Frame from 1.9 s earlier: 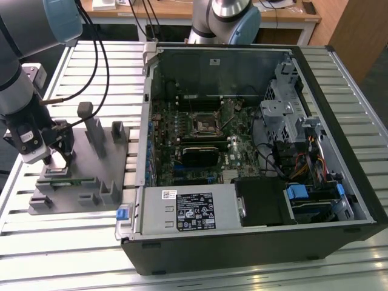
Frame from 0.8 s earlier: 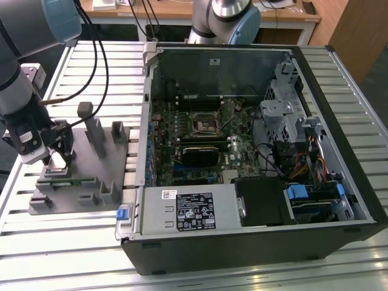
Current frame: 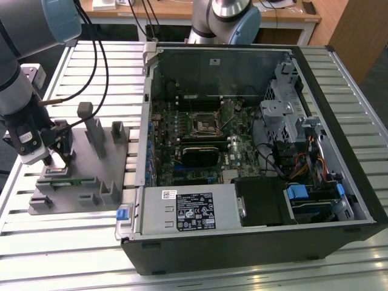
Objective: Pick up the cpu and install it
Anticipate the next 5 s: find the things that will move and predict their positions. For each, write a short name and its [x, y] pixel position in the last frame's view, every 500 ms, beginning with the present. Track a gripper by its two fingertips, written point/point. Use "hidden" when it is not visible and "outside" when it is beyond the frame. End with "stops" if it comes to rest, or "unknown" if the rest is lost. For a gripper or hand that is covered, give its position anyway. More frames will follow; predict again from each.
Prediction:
silver square CPU: [58, 161] [57, 160] [55, 158] [53, 154] [48, 147] [44, 139] [39, 132] [33, 125] [26, 116] [19, 106] [12, 95]
robot gripper: [48, 164]/[67, 162] [46, 162]/[66, 161] [45, 160]/[65, 159] [42, 156]/[63, 155] [38, 149]/[59, 148] [33, 142]/[55, 141] [28, 135]/[51, 133] [21, 127]/[45, 126] [14, 118]/[40, 116] [7, 108]/[33, 107] [2, 97]/[27, 96]

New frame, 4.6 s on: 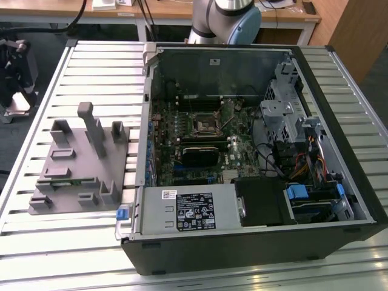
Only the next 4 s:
silver square CPU: [18, 104] [11, 93] [5, 84] [2, 80] [11, 79] [21, 79] [32, 78] [43, 78] [50, 78]
robot gripper: [5, 105]/[32, 104] [2, 95]/[26, 94] [0, 86]/[21, 85] [0, 81]/[18, 80] [6, 80]/[26, 79] [14, 80]/[37, 79] [22, 80]/[48, 79] [30, 80]/[58, 79] [35, 80]/[65, 79]

